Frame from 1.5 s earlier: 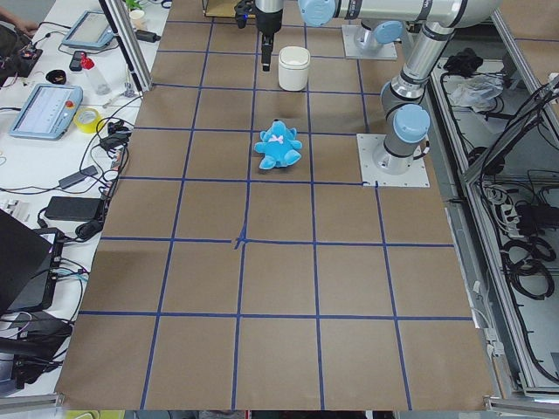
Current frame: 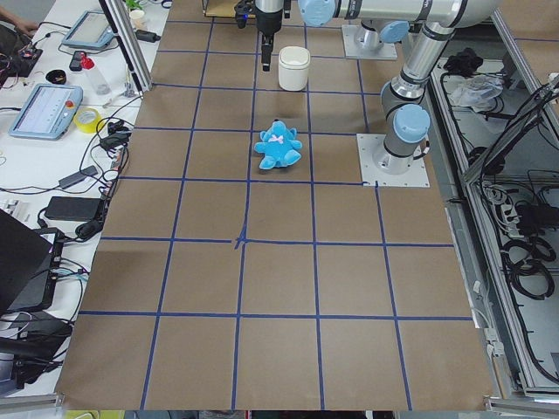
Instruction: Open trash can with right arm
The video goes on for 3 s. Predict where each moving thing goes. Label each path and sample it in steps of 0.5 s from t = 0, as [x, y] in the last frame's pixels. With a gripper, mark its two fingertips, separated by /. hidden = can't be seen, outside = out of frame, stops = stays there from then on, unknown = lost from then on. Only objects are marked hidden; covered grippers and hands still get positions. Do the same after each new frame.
right gripper: [287, 18]/[287, 17] [293, 46]/[293, 45] [293, 52]/[293, 51] [293, 54]/[293, 53] outside outside outside

